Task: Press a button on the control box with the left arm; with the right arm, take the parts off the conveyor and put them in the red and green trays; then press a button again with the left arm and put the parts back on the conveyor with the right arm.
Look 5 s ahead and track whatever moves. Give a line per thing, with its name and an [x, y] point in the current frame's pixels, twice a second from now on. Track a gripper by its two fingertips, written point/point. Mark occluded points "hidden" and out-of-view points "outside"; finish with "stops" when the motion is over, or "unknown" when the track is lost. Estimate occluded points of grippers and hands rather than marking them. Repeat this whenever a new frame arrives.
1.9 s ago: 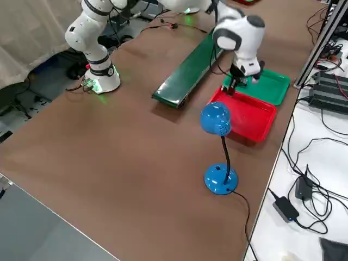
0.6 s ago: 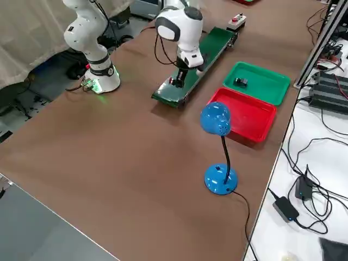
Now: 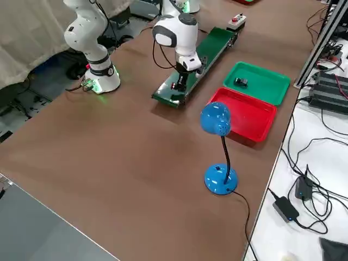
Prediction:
robot's right gripper: [183, 91]/[184, 87] [184, 92]/[185, 88] [183, 93]/[187, 83] [211, 67]/[213, 56] [236, 72]/[238, 60] [238, 81]/[242, 70] [239, 82]/[244, 71] [238, 83]/[242, 73] [238, 83]/[241, 76] stops

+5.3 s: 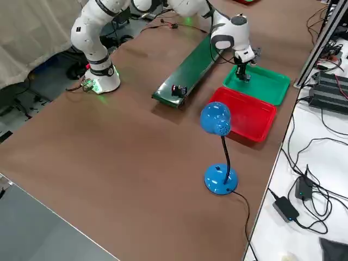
green-capped push button part: [243, 77] [233, 57] [224, 41] [218, 45] [213, 48] [212, 49] stops
robot's right gripper: [241, 79]/[243, 74] [239, 62]/[241, 57] [218, 41]/[220, 36] [213, 39]/[215, 34] [211, 52]/[214, 47] [211, 52]/[213, 48] [208, 54]/[213, 46] [219, 49]/[224, 39] [228, 43]/[233, 34] [218, 35]/[225, 24] [203, 25]/[213, 12]

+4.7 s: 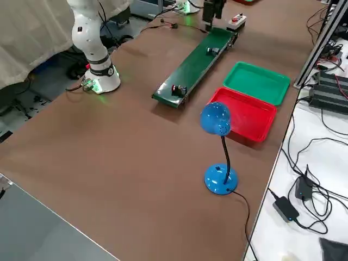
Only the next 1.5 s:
robot's right gripper: [208, 30]/[218, 18] [203, 23]/[213, 11] [199, 24]/[210, 12] [197, 25]/[208, 13]

